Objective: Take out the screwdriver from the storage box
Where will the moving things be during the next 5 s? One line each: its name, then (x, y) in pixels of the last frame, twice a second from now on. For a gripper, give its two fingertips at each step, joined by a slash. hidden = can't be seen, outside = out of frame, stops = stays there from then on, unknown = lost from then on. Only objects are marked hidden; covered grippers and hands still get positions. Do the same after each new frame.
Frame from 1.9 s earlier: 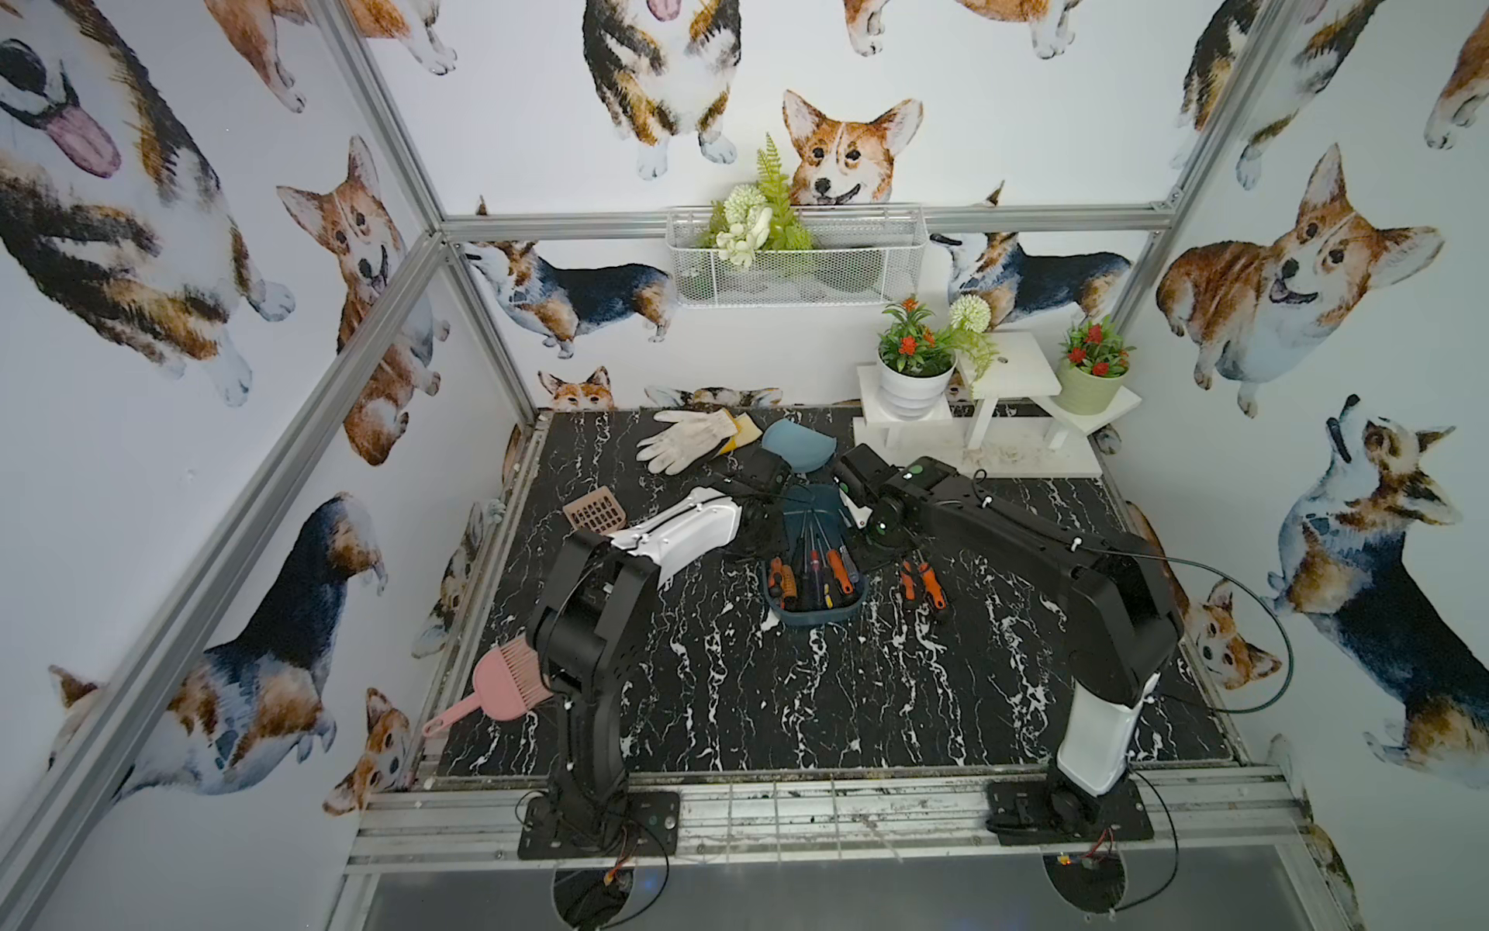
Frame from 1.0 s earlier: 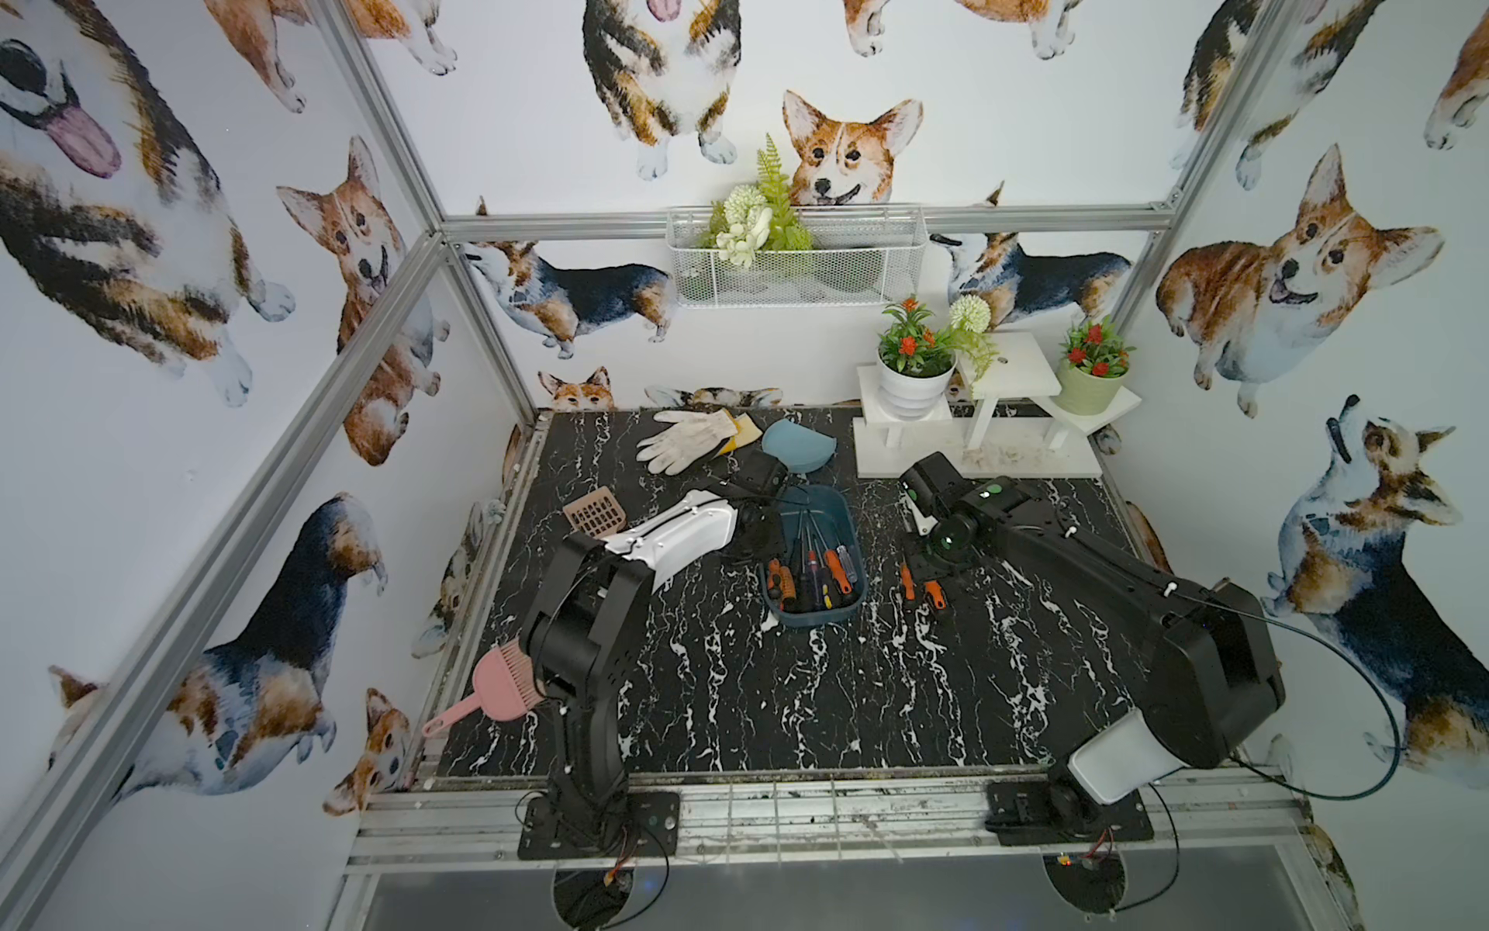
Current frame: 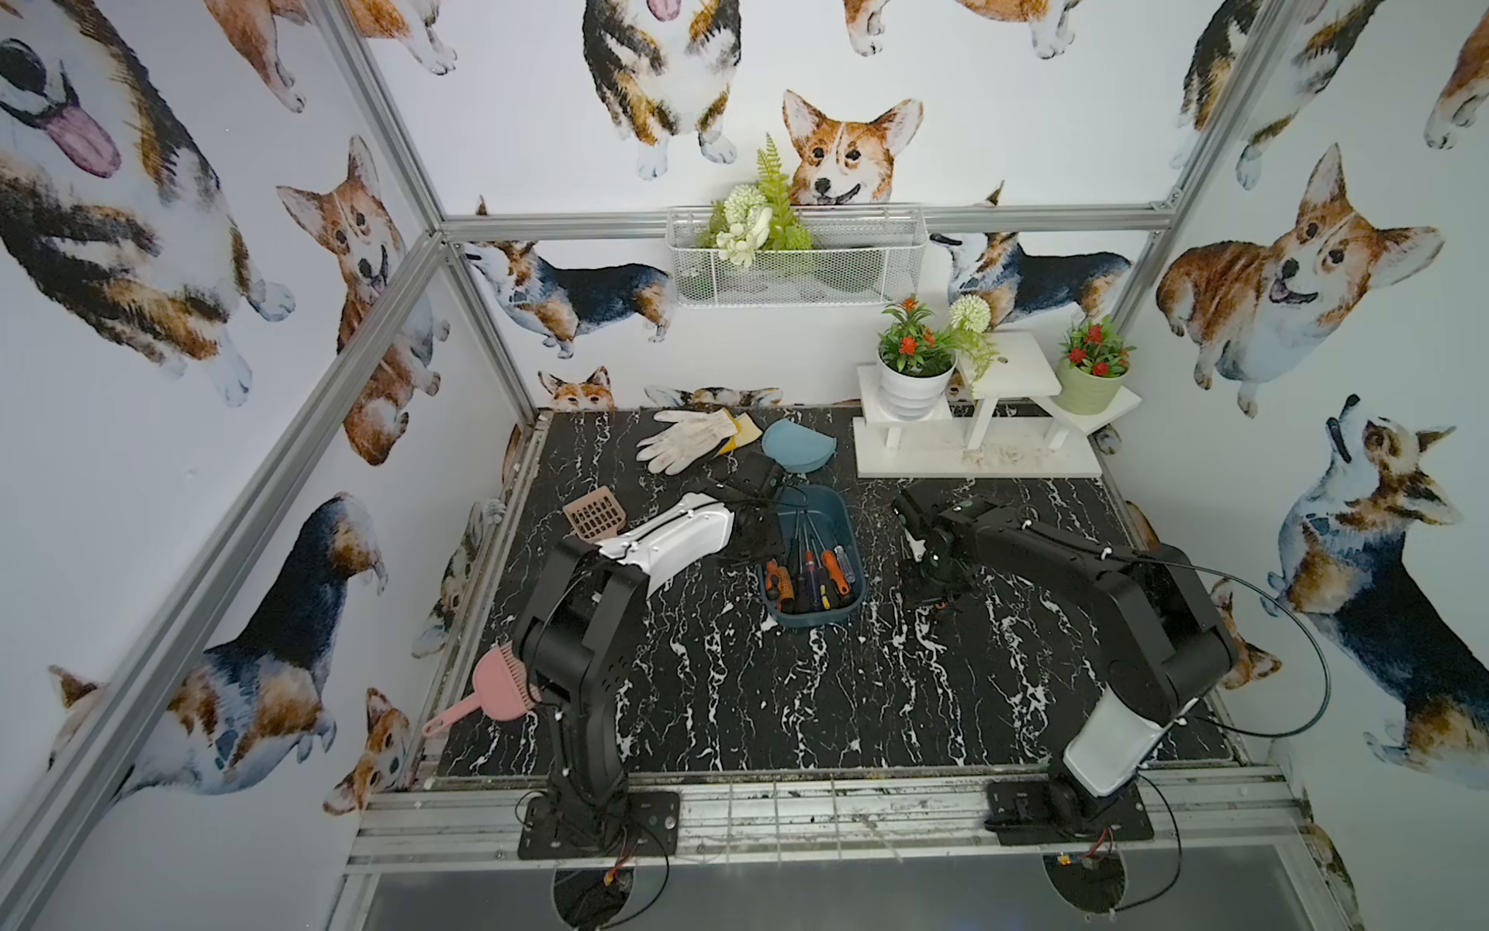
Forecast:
right gripper: (912, 594)/(921, 591) (911, 593)/(922, 590) (908, 588)/(925, 585) (898, 559)/(917, 557) (857, 546)/(876, 546) (831, 558)/(850, 558) (819, 566)/(838, 566) (820, 568)/(837, 567) (821, 568)/(836, 566) (826, 565)/(839, 562) (835, 559)/(847, 557)

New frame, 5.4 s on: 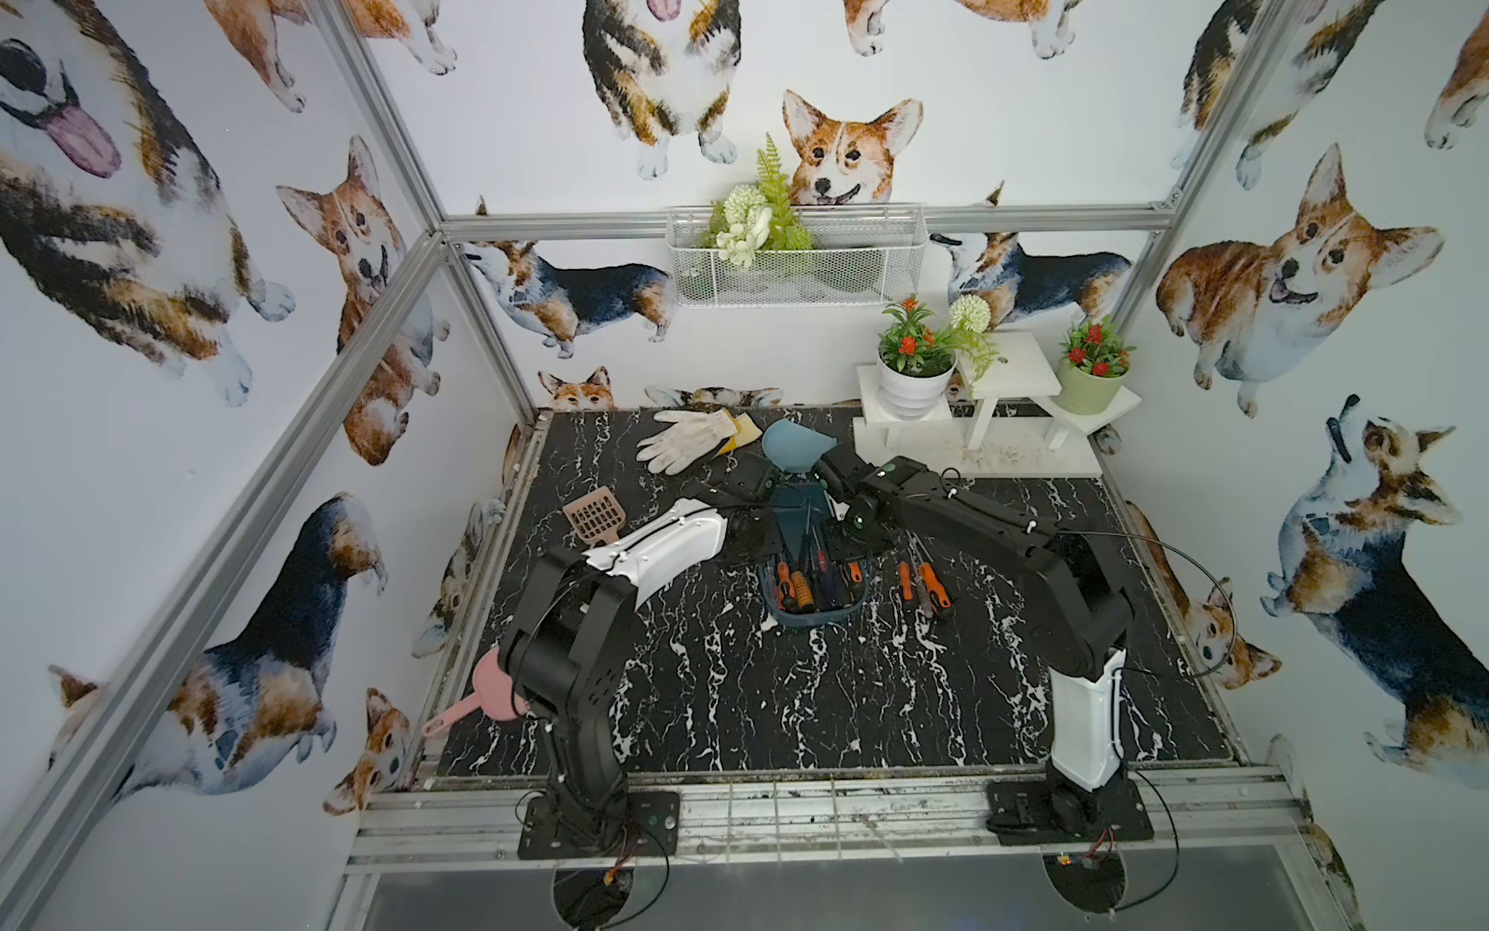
orange-handled screwdriver: (849, 556) (832, 559) (838, 555) (883, 546) (910, 561) (913, 574) stops
right gripper: (842, 554)/(854, 552) (825, 554)/(837, 552) (831, 548)/(842, 546) (876, 538)/(887, 537) (903, 555)/(915, 552) (906, 569)/(918, 567) (906, 576)/(919, 574) (901, 562)/(918, 560) (865, 538)/(884, 538) (812, 545)/(831, 545) (804, 551)/(822, 551)

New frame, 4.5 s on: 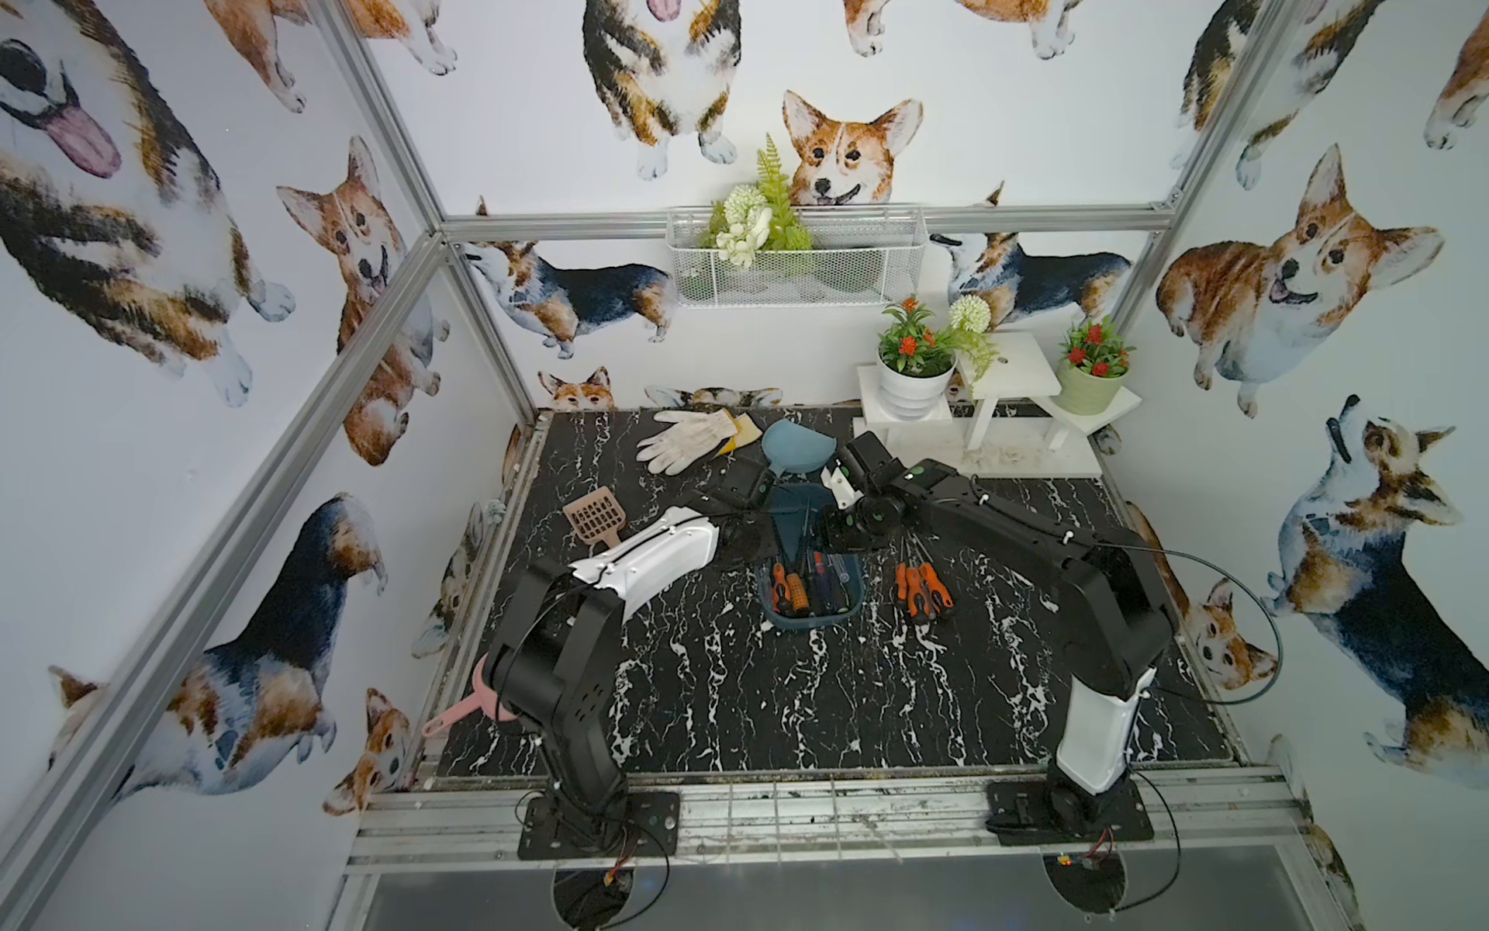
black-handled screwdriver: (810, 573) (810, 573) (810, 574) (810, 575) (813, 575) (814, 566) (819, 556) (872, 542) (917, 563) (928, 581) (930, 587)
right gripper: (812, 545)/(831, 545) (804, 551)/(822, 551) (802, 558)/(820, 558) (803, 563)/(820, 563) (806, 563)/(819, 561) (809, 554)/(819, 552) (814, 545)/(824, 542) (868, 531)/(877, 528) (910, 552)/(919, 549) (921, 577)/(931, 575) (921, 582)/(933, 580)

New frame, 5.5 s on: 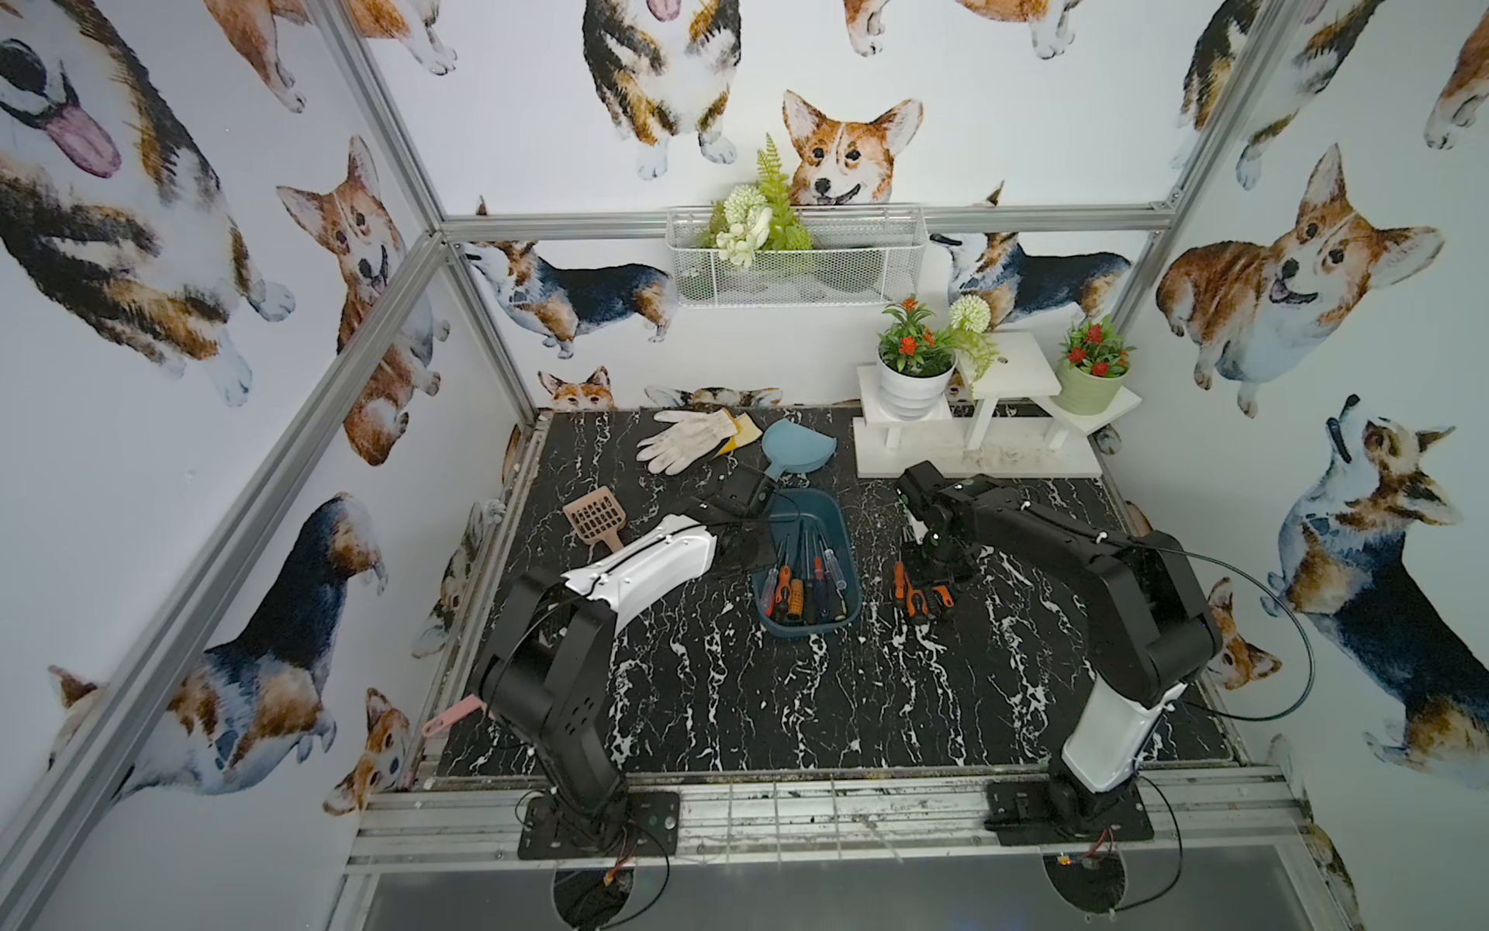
right gripper: (917, 582)/(933, 580) (903, 554)/(921, 552) (868, 538)/(886, 538) (838, 554)/(856, 554) (828, 566)/(847, 566) (819, 577)/(838, 577) stops

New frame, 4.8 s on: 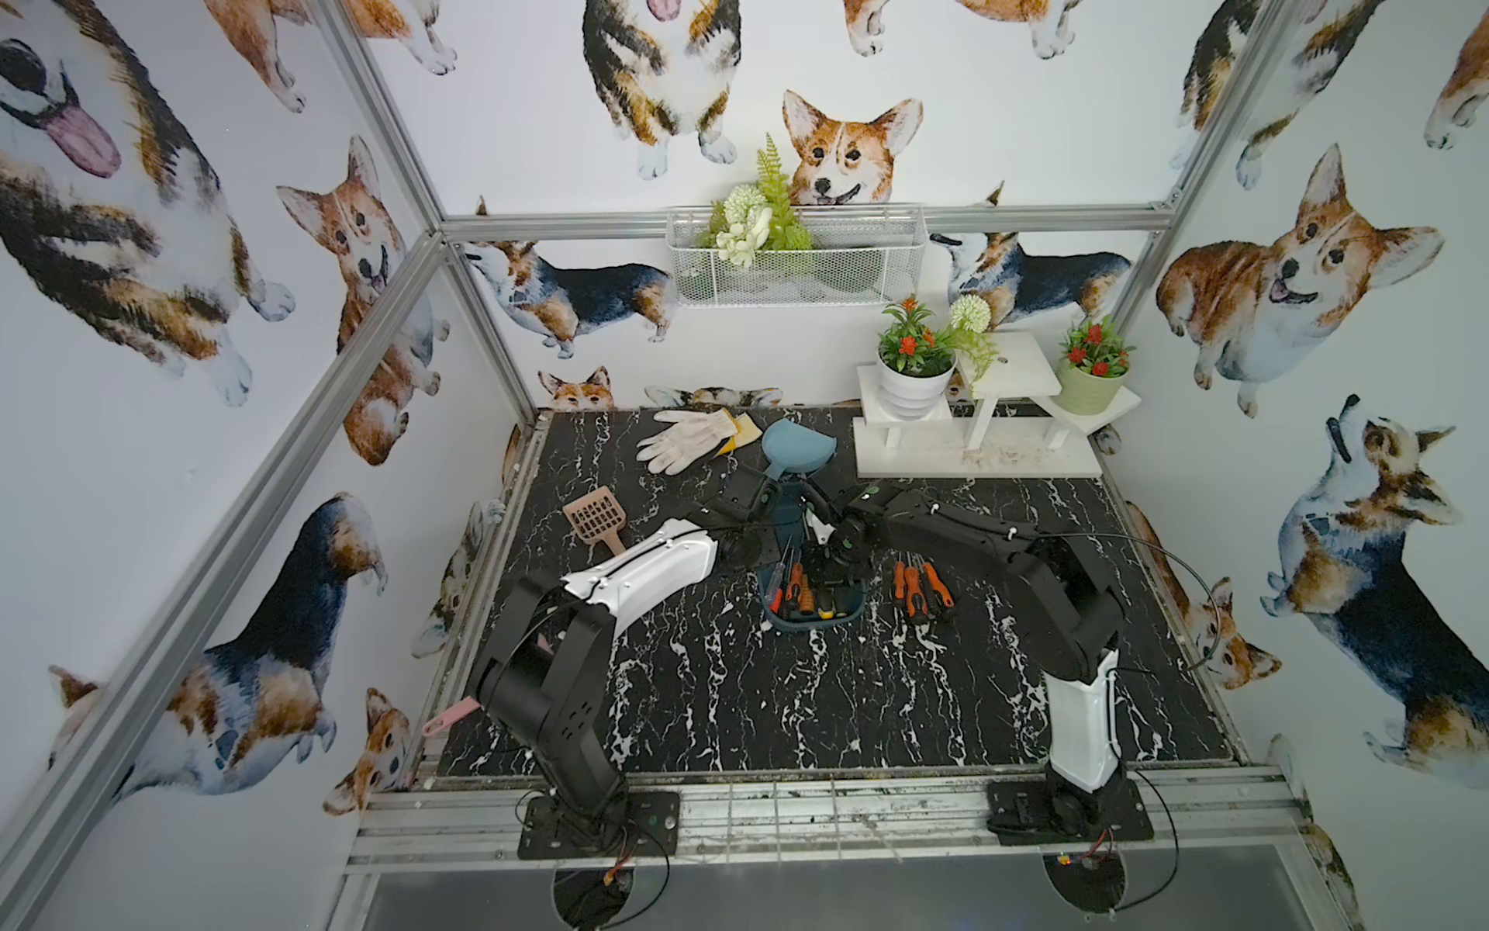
black and yellow screwdriver: (821, 584) (822, 577) (833, 569) (860, 565) (886, 572) stops
right gripper: (817, 584)/(828, 582) (818, 576)/(829, 573) (827, 565)/(839, 562) (853, 557)/(865, 555) (879, 564)/(891, 561) (876, 572)/(889, 570) (872, 574)/(889, 572) (870, 570)/(889, 567) (869, 554)/(887, 553) (848, 547)/(867, 547) (818, 558)/(837, 558)

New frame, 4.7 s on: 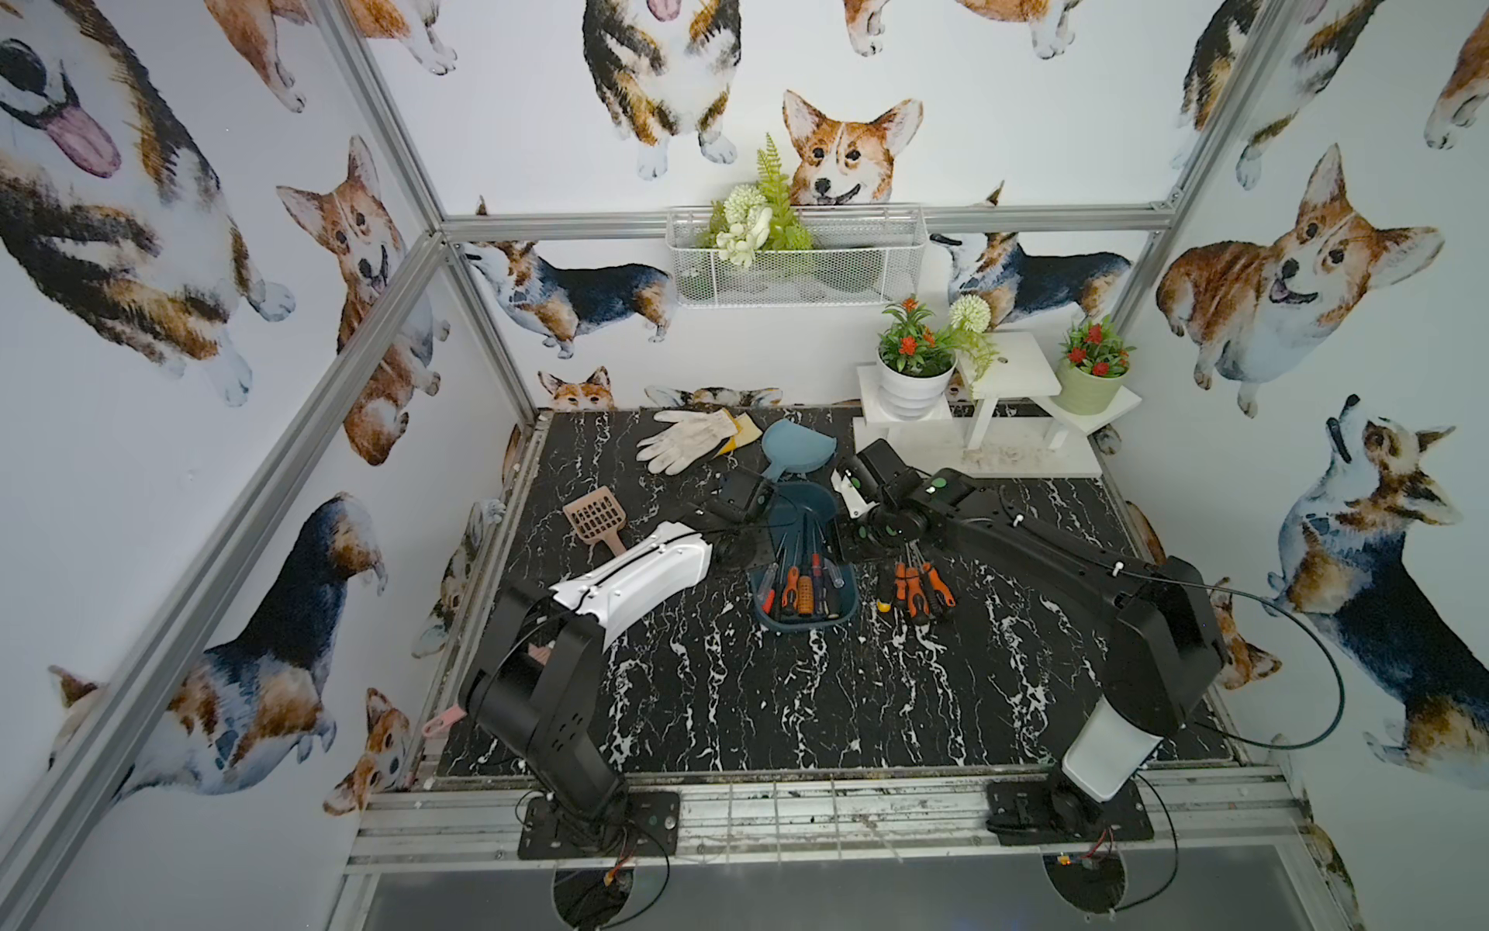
small orange and black screwdriver: (793, 577) (793, 577) (792, 577) (791, 577) (789, 579) (789, 580) (797, 580) (804, 575) (818, 575) (836, 569) (862, 567)
right gripper: (835, 549)/(854, 549) (807, 563)/(826, 563) (796, 571)/(815, 571) (785, 579)/(803, 579) (782, 584)/(799, 584) (783, 589)/(797, 588) (792, 589)/(802, 587) (800, 580)/(809, 578) (813, 571)/(823, 569) (831, 562)/(841, 559) (858, 556)/(867, 554)

